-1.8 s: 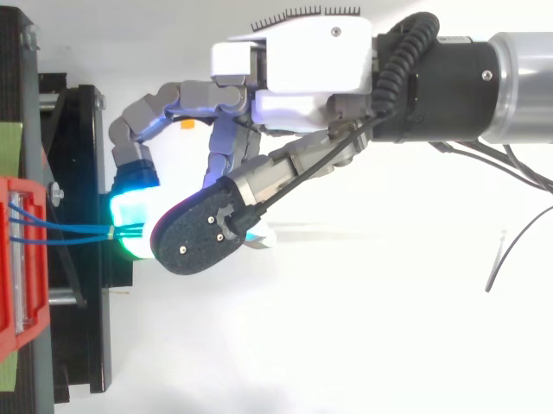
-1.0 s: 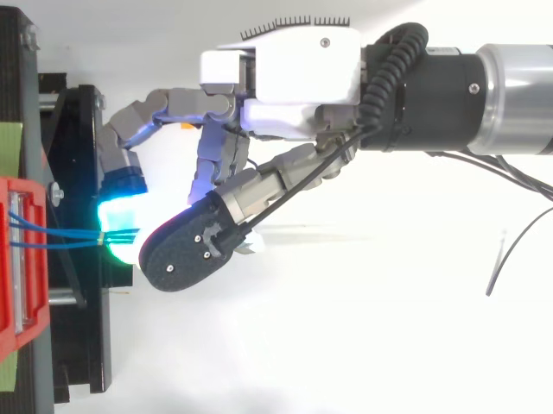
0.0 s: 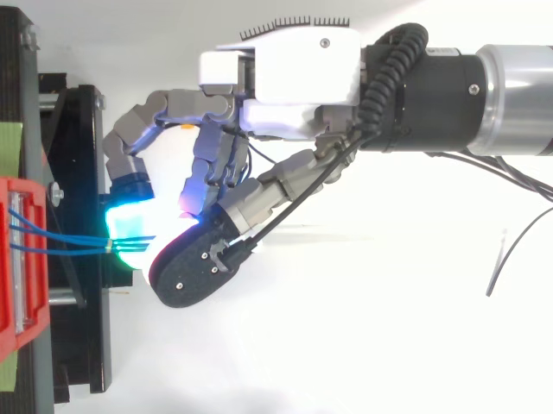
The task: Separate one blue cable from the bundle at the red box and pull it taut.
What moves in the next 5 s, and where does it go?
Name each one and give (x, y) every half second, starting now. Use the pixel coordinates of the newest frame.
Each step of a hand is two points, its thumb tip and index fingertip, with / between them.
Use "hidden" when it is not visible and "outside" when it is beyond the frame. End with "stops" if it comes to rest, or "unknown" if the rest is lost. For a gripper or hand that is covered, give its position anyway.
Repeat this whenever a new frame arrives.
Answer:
blue cable with yellow tag: (142, 238) (141, 236) (141, 234) (142, 231) (143, 230) (144, 228) (144, 228) stops
blue cable with bent end: (141, 243) (140, 241) (140, 239) (141, 237) (143, 237) (143, 234) (143, 234) (144, 233) (144, 232) stops
plain blue cable: (146, 248) (146, 246) (145, 244) (146, 242) (148, 242) (148, 239) (148, 238) (149, 237) (149, 236) stops
robot hand: (156, 292)/(137, 267) (157, 292)/(137, 268) (156, 289)/(138, 268) (152, 282)/(139, 267) (163, 292)/(142, 264) (171, 296)/(144, 262) (171, 294)/(144, 261) (171, 292)/(145, 260) (168, 287)/(145, 259) (153, 268)/(141, 262) (150, 270)/(142, 262)

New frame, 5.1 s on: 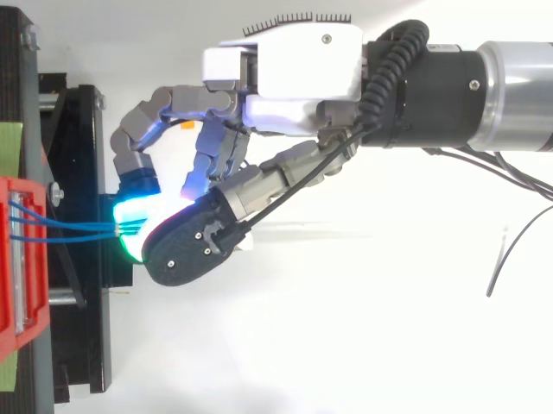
robot hand: (149, 271)/(143, 262) (158, 281)/(143, 262) (163, 287)/(143, 261) (155, 276)/(143, 263) (148, 268)/(143, 263) (154, 279)/(141, 261) (167, 293)/(139, 259) (172, 297)/(139, 259) (169, 295)/(138, 259) (167, 292)/(137, 259) (152, 272)/(136, 258)

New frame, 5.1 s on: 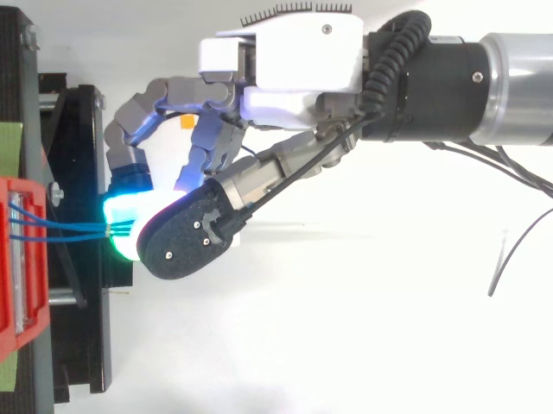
robot hand: (145, 263)/(136, 258) (153, 279)/(137, 258) (168, 294)/(137, 257) (158, 280)/(137, 257) (149, 266)/(137, 256) (143, 257)/(137, 256) (148, 268)/(138, 256) (154, 277)/(138, 255) (159, 282)/(138, 255) (163, 285)/(138, 255) (159, 279)/(137, 254)

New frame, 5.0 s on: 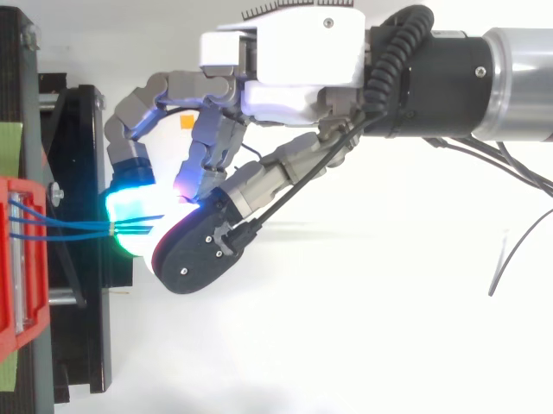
robot hand: (159, 279)/(137, 254) (152, 270)/(137, 254) (153, 269)/(139, 254) (159, 275)/(142, 253) (166, 281)/(145, 252) (161, 274)/(144, 251) (154, 265)/(143, 251) (155, 270)/(142, 252) (156, 276)/(141, 253) (163, 288)/(140, 255) (166, 291)/(140, 255)

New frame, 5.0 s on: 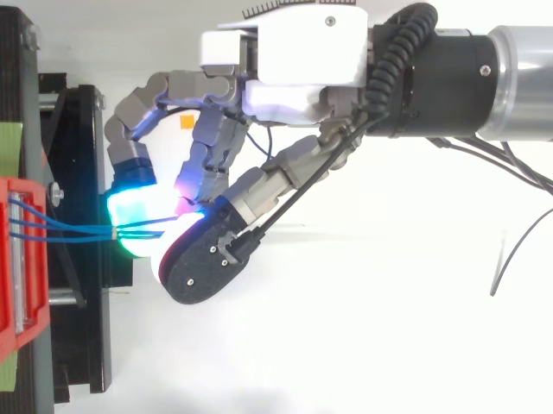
blue cable with yellow tag: (143, 225) (143, 223) (143, 222) (144, 223) (145, 227) (146, 234) (144, 237) (143, 240) (143, 241) (142, 240) (140, 236)
blue cable with bent end: (143, 232) (142, 229) (142, 228) (143, 230) (144, 234) (145, 246) (145, 259) (147, 279) (147, 297) (139, 307) (136, 307)
robot hand: (166, 291)/(140, 255) (160, 280)/(139, 253) (155, 273)/(140, 252) (151, 273)/(141, 252) (159, 279)/(143, 251) (169, 287)/(145, 250) (155, 273)/(143, 252) (150, 270)/(141, 255) (159, 284)/(141, 257) (158, 287)/(139, 256) (147, 274)/(135, 255)

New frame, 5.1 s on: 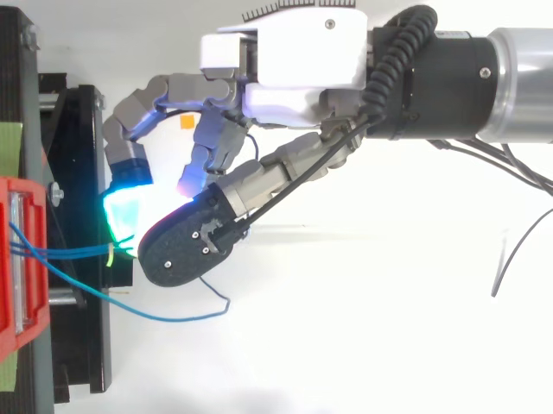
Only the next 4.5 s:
blue cable with yellow tag: (140, 235) (135, 207) (135, 208) (136, 208) (137, 209) (136, 207) (137, 211) (139, 219) (139, 220) (134, 221)
blue cable with bent end: (136, 306) (142, 292) (141, 291) (141, 290) (140, 289) (139, 289) (139, 288) (137, 291) (137, 292) (137, 304)
robot hand: (145, 272)/(134, 254) (121, 233)/(135, 254) (122, 237)/(135, 254) (124, 241)/(135, 254) (125, 245)/(135, 254) (115, 216)/(135, 253) (116, 225)/(136, 255) (131, 248)/(138, 261) (136, 260)/(138, 261) (123, 271)/(122, 266)

